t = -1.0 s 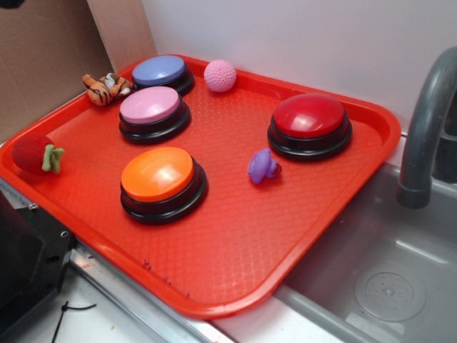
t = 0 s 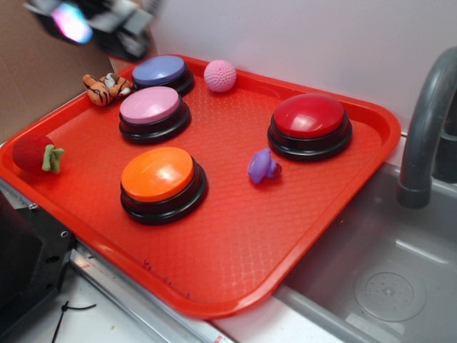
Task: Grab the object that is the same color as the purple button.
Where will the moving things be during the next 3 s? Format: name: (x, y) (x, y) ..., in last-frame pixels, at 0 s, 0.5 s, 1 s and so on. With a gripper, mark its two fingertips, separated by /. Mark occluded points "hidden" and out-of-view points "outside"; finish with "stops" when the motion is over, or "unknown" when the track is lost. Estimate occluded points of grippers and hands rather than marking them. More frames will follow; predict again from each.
purple rubber duck: (264, 166) (264, 166) (264, 166) (264, 166) (253, 164) (199, 101) (141, 44)
robot's right gripper: (99, 55)/(144, 68) (206, 115)/(255, 131) (247, 145)/(293, 165) (261, 163)/(303, 184) (254, 163)/(284, 177) (213, 108)/(238, 118) (120, 31)/(146, 36)

